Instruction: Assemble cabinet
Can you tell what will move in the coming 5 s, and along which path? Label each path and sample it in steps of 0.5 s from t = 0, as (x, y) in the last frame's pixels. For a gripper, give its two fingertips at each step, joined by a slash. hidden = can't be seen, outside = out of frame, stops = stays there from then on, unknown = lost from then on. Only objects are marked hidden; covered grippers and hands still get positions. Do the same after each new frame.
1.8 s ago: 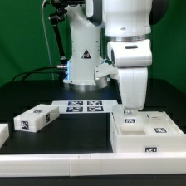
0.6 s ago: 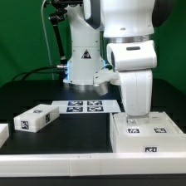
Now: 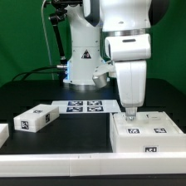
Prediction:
gripper: (132, 122)/(129, 111) (124, 98)/(128, 90) (126, 95)/(134, 88) (120, 95)/(139, 89) (120, 97)/(149, 91) (119, 100)/(153, 95) (124, 108)/(157, 103) (124, 108)/(157, 104) (131, 109)/(163, 105) (128, 112)/(160, 108) (119, 121)/(151, 117)

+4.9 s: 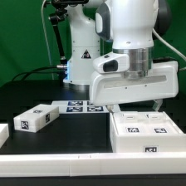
white cabinet door: (130, 123) (130, 123) (130, 123) (130, 123) (131, 124) (130, 124) (130, 123) (128, 121) (122, 116) (122, 115) (121, 114)
white cabinet body: (146, 133) (146, 133) (146, 133) (146, 133) (146, 133) (146, 133) (145, 133) (143, 130) (137, 124) (136, 124) (135, 119)
gripper: (118, 121)/(151, 117) (117, 122)/(150, 118) (109, 130)/(143, 126) (111, 129)/(145, 126) (113, 131)/(147, 127) (127, 129)/(143, 128) (134, 129)/(134, 129) (133, 126)/(133, 126) (126, 110)/(126, 110) (126, 108)/(126, 108) (127, 98)/(127, 98)

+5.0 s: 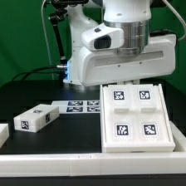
white cabinet door: (121, 114) (119, 113) (118, 113) (119, 121) (120, 128) stops
white cabinet body: (135, 119) (133, 117) (132, 116) (134, 119) (135, 122) stops
gripper: (127, 98)/(127, 98) (125, 93)/(125, 93) (125, 84)/(125, 84) (125, 81)/(125, 81) (125, 79)/(127, 78) (114, 83)/(137, 81) (105, 86)/(141, 83) (90, 85)/(125, 84) (87, 89)/(120, 89) (69, 93)/(102, 93) (56, 96)/(89, 95)

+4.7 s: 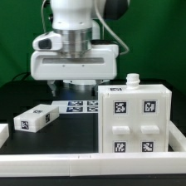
white cabinet top block: (37, 118) (37, 118) (37, 118) (37, 118) (37, 118) (37, 118) (37, 118) (38, 118) (38, 118) (40, 116) (48, 108)
gripper: (57, 95)/(89, 95) (54, 96)/(86, 95) (36, 99)/(66, 101) (38, 100)/(67, 102) (25, 102)/(55, 105) (25, 104)/(55, 106) (15, 109)/(44, 112) (18, 109)/(48, 111) (24, 114)/(54, 116) (27, 116)/(54, 117) (30, 116)/(52, 117)

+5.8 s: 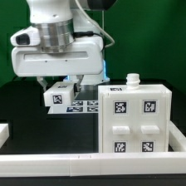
white cabinet door: (120, 126) (120, 126) (120, 126) (120, 126) (120, 126) (120, 126) (120, 126) (120, 126) (122, 126) (125, 126) (126, 127)
white cabinet body: (134, 121) (134, 121) (134, 121) (134, 121) (134, 121) (134, 121) (134, 121) (134, 121) (137, 121) (139, 121) (140, 121)
white cabinet top block: (61, 94) (66, 88) (73, 77) (85, 70) (96, 62) (108, 55) (124, 60) (135, 66) (139, 72) (141, 77) (141, 77)
gripper: (50, 92)/(74, 91) (51, 93)/(74, 92) (64, 72)/(91, 71) (70, 68)/(97, 66) (82, 55)/(112, 53) (89, 54)/(119, 51) (107, 57)/(140, 55) (116, 64)/(149, 62) (120, 72)/(153, 69) (122, 75)/(155, 72) (123, 75)/(156, 72)

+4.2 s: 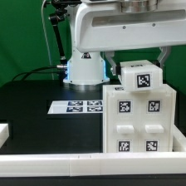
white cabinet door: (124, 126) (126, 127) (126, 127) (127, 127) (127, 127) (128, 127) (128, 127) (128, 127) stops
white cabinet body: (139, 120) (140, 121) (140, 121) (140, 121) (141, 121) (141, 121) (143, 121) (144, 121) stops
white cabinet top block: (140, 76) (142, 77) (141, 77) (139, 78) (138, 78) (140, 78) (144, 77) (147, 77) stops
gripper: (121, 74)/(154, 72) (123, 75)/(155, 72) (123, 75)/(156, 72) (123, 75)/(156, 73) (124, 73)/(157, 75) (129, 71)/(155, 77) (134, 70)/(151, 78) (139, 69)/(148, 79) (139, 61)/(155, 72) (139, 57)/(159, 66) (135, 60)/(174, 65)

